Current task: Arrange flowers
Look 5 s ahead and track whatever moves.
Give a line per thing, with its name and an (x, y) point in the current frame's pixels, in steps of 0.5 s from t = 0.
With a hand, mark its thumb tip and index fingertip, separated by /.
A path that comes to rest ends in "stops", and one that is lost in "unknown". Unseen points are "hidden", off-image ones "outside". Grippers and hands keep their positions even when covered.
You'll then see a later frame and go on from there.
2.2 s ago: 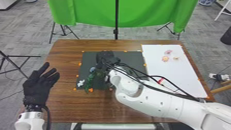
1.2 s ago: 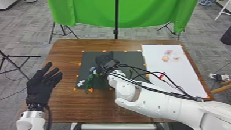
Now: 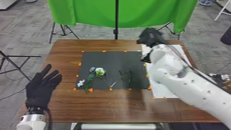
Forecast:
round peach flower: hidden (165, 58) hidden hidden hidden (115, 70) (113, 76) stops
right robot hand: (138, 42)/(140, 36) (164, 55)/(168, 51) (158, 56)/(161, 52) (153, 57)/(154, 53) (137, 62)/(136, 58) (115, 72)/(115, 67) (112, 78)/(114, 72) (112, 75)/(114, 67) (141, 62)/(144, 55) (171, 53)/(176, 47) (175, 61)/(178, 56)

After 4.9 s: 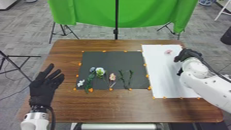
small cream flower: (176, 58) hidden hidden hidden (123, 61) (124, 70) (126, 72) stops
right robot hand: (175, 61)/(178, 56) (174, 62)/(178, 58) (174, 60)/(177, 57) (165, 57)/(165, 53) (124, 62)/(124, 58) (124, 72)/(125, 67) (126, 72)/(127, 64) (130, 64)/(132, 55) (144, 61)/(146, 54) (158, 59)/(160, 53) (161, 60)/(163, 55)

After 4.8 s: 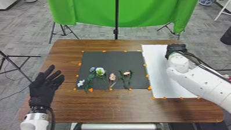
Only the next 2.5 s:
pink flower: hidden hidden (139, 72) (135, 75) hidden (136, 78)
right robot hand: (166, 57)/(169, 52) (154, 64)/(156, 60) (142, 72)/(143, 67) (134, 75)/(136, 71) (131, 77)/(136, 70) (152, 52)/(151, 49)

